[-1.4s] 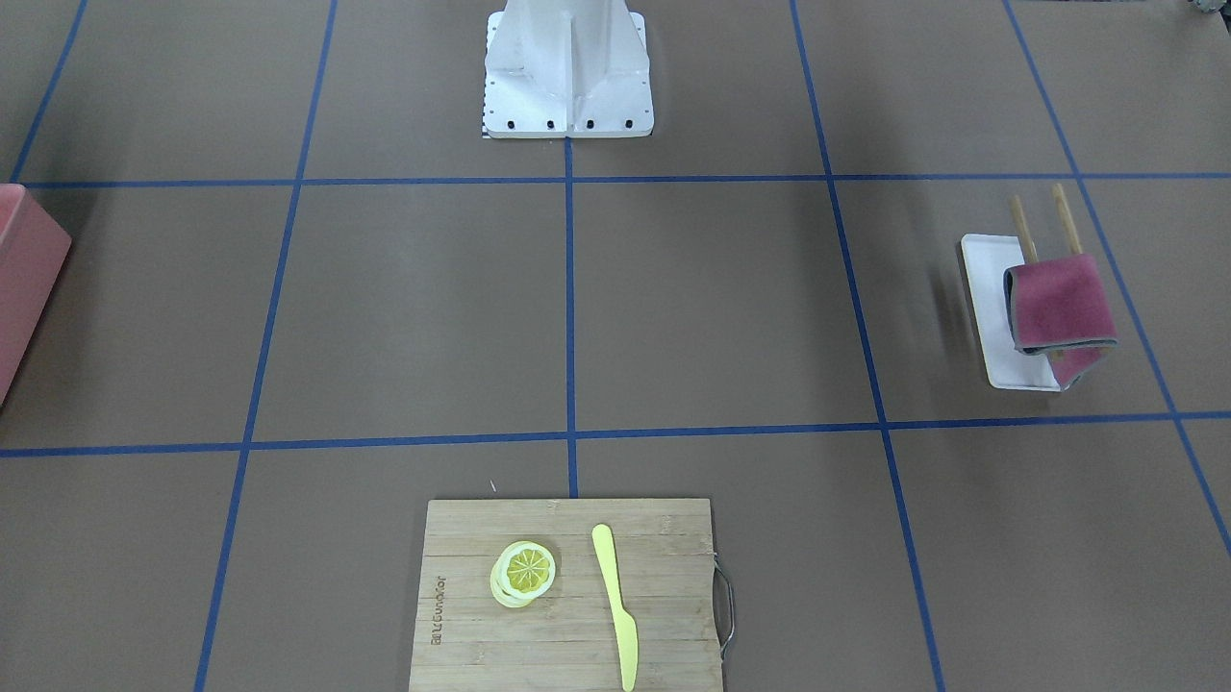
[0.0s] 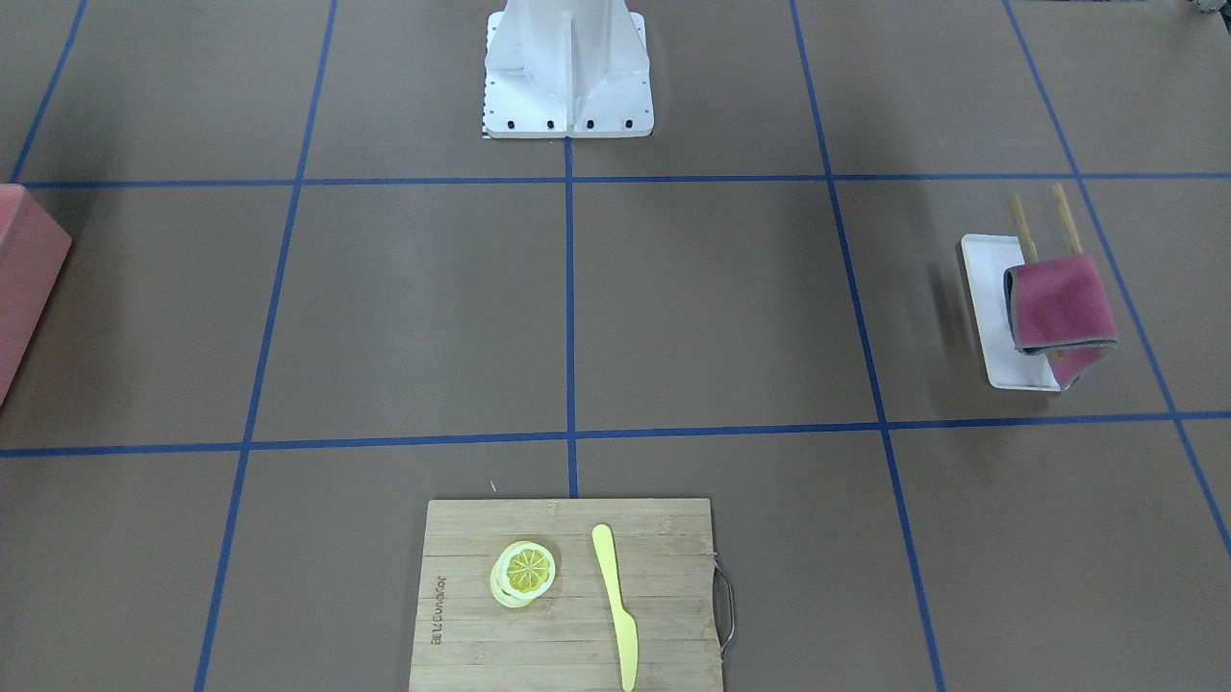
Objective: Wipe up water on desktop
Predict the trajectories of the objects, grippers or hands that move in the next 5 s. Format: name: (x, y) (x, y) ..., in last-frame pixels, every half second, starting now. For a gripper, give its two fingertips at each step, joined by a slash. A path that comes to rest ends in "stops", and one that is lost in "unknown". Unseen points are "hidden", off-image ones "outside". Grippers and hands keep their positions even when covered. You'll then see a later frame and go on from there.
pink cloth: (1062, 313) (1062, 313) (1062, 313) (1062, 313) (1062, 313) (1062, 313) (1062, 313) (1061, 313) (1060, 313) (1060, 315) (1109, 317)
robot's left gripper: outside outside outside (1190, 275)/(1127, 266) (1138, 310)/(1088, 302) (1116, 319)/(1080, 313) (1116, 319)/(1082, 314) (1112, 319)/(1084, 315) (1111, 319)/(1086, 315) (1100, 316)/(1099, 316) (1131, 306)/(1130, 306)

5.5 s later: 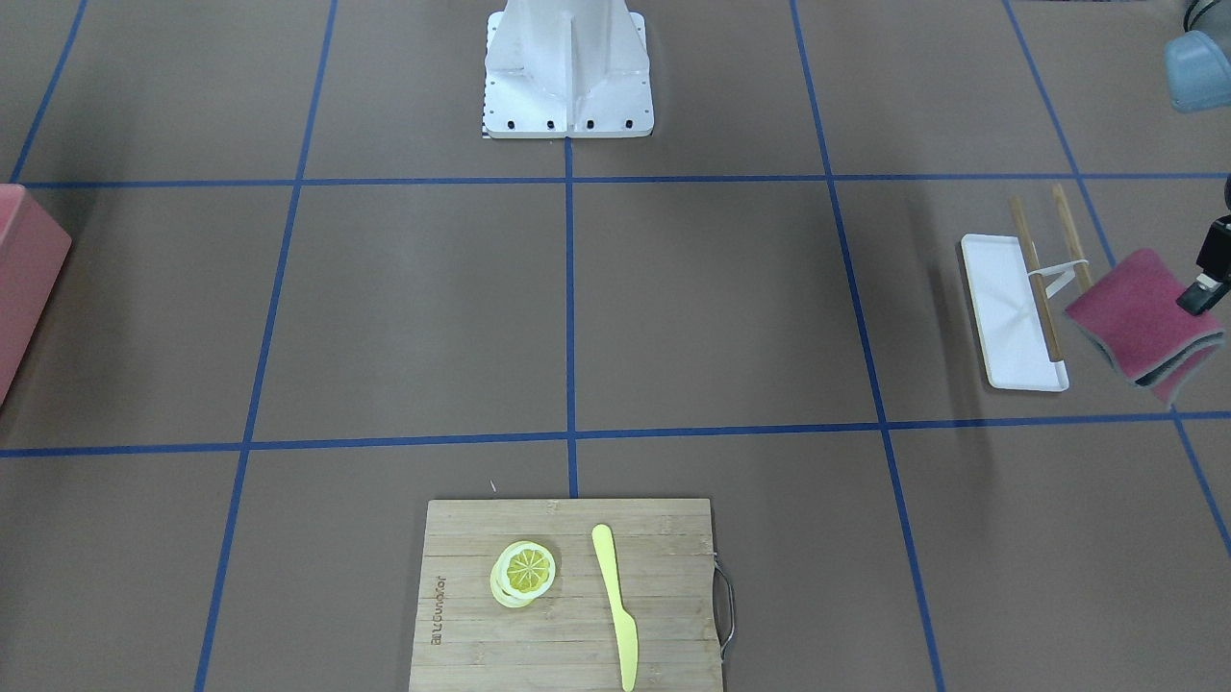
pink cloth: (1144, 323) (1021, 327) (894, 322) (765, 310) (639, 297) (594, 271) (552, 246) (549, 249) (546, 252) stops
robot's left gripper: (1188, 311)/(1187, 311) (1081, 314)/(1080, 314) (905, 323)/(904, 323) (766, 320)/(765, 320) (661, 287)/(660, 287) (590, 246)/(589, 246) (567, 232)/(566, 232) (548, 221)/(547, 221) (548, 221)/(547, 221) (560, 235)/(559, 235) (555, 233)/(554, 233)
robot's right gripper: outside outside (46, 219)/outside (271, 251)/(181, 289) (446, 233)/(377, 266) (492, 236)/(436, 263) (514, 228)/(460, 253) (519, 225)/(468, 250) stops

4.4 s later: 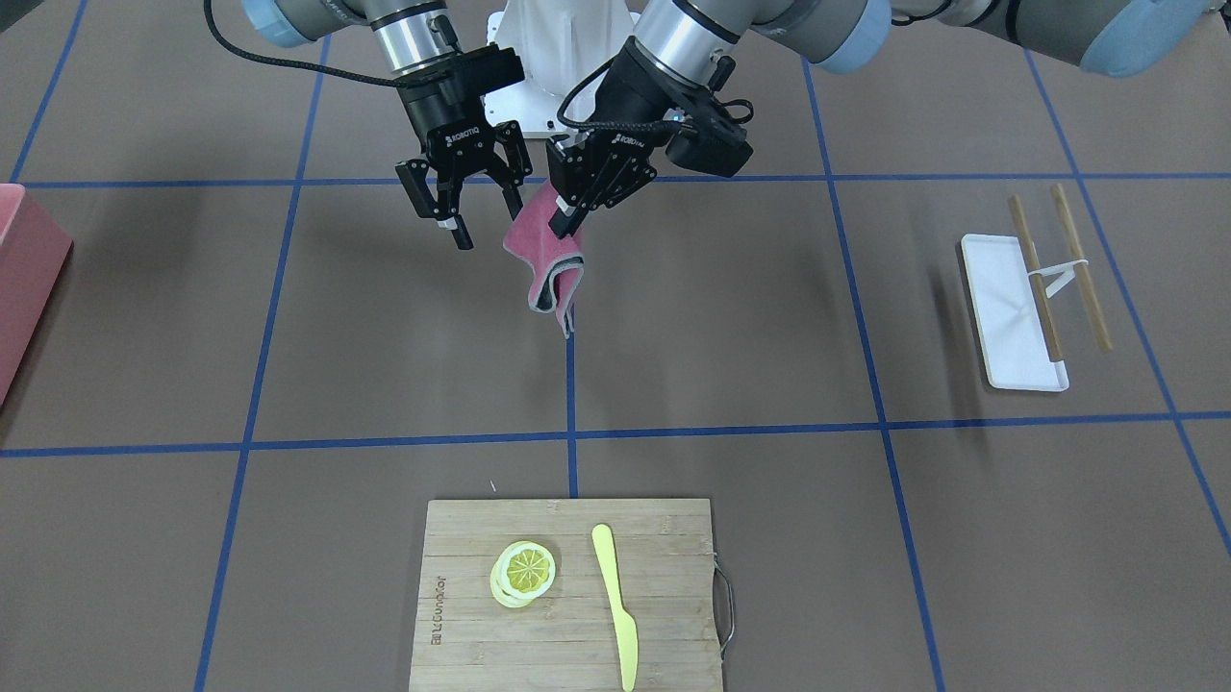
pink cloth: (544, 254) (540, 250) (536, 246) (531, 243) (519, 248) (505, 255) (486, 268) (463, 285) (440, 301) (405, 313) (359, 321)
robot's left gripper: (559, 233)/(558, 233) (557, 234)/(555, 234) (548, 227)/(547, 226) (546, 224)/(545, 224) (545, 223)/(544, 223) (574, 239)/(554, 237) (690, 283)/(621, 275) (857, 328)/(773, 319) (1158, 321)/(1053, 302) outside outside
robot's right gripper: (520, 223)/(470, 248) (521, 223)/(475, 247) (522, 225)/(479, 247) (517, 231)/(484, 247) (500, 240)/(499, 241) (499, 239)/(497, 240) (489, 245)/(487, 246) (465, 262)/(463, 263) (422, 287)/(420, 288) (355, 312)/(352, 312) (267, 323)/(265, 323)

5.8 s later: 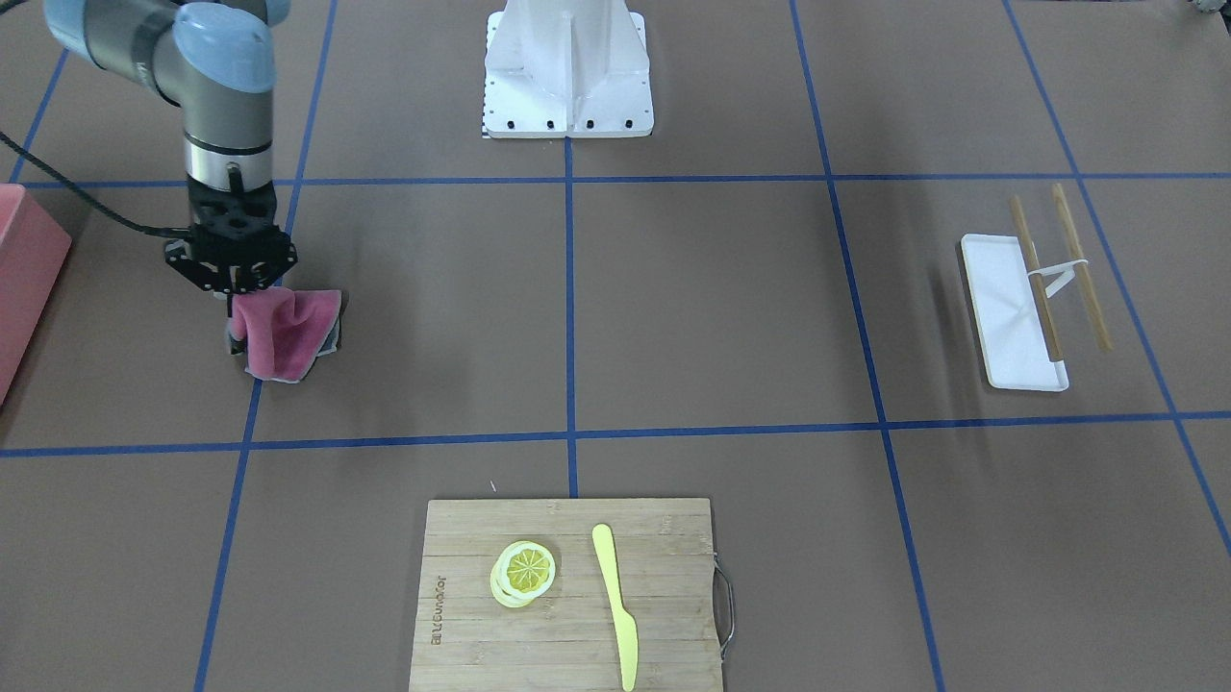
pink cloth: (285, 333) (363, 318) (442, 303) (520, 288) (431, 276) (320, 264) (336, 267) (427, 279) (519, 290) (515, 288) (421, 271)
robot's right gripper: (231, 312)/(229, 312) (423, 310)/(421, 310) (564, 279)/(562, 279) (495, 274)/(494, 274) (340, 227)/(338, 226) (211, 220)/(209, 220) (271, 235)/(269, 235) (438, 258)/(436, 257) (571, 273)/(569, 273) (538, 277)/(536, 277) (388, 244)/(387, 244)

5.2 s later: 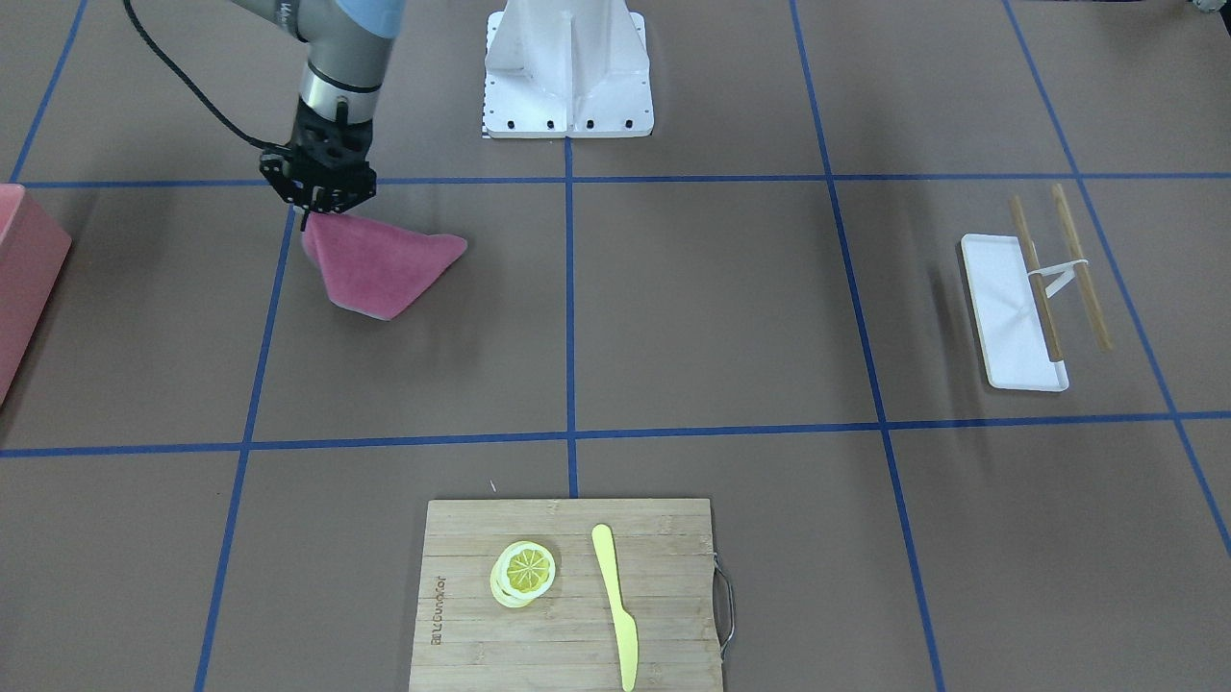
pink cloth: (377, 263) (312, 274) (244, 284) (42, 262) hidden hidden hidden hidden hidden hidden hidden
robot's right gripper: (312, 229)/(310, 228) (237, 227)/(235, 226) (160, 231)/(158, 231) outside outside outside outside outside outside outside outside

